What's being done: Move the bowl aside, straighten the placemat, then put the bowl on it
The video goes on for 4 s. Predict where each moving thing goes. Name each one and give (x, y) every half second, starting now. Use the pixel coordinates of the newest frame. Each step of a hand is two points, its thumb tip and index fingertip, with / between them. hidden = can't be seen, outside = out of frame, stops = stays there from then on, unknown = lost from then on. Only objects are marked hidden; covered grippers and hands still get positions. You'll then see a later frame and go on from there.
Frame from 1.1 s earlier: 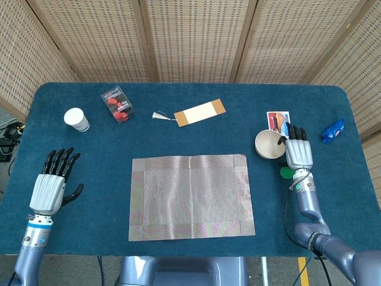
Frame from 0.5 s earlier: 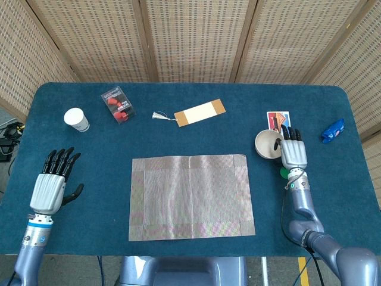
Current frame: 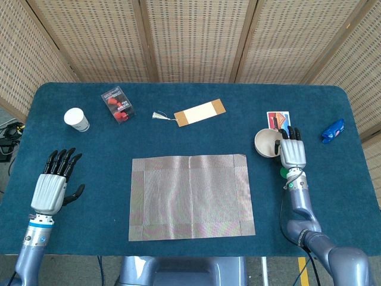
beige bowl: (269, 143) (271, 142) (255, 156) (234, 180) (214, 200) (205, 196) (205, 197) (211, 193) (214, 192)
left robot hand: (83, 185)/(81, 155) (84, 186)/(82, 155) (83, 186)/(82, 156) (82, 185)/(80, 155) (80, 184)/(77, 154) (79, 183)/(76, 153) (78, 184)/(74, 154) (74, 186)/(70, 156) (58, 196)/(51, 163)
right robot hand: (276, 153)/(280, 130) (277, 148)/(279, 131) (264, 164)/(263, 139) (245, 184)/(240, 157) (225, 199)/(219, 174) (213, 189)/(210, 170) (220, 190)/(216, 168) (255, 194)/(250, 165) (288, 200)/(285, 165)

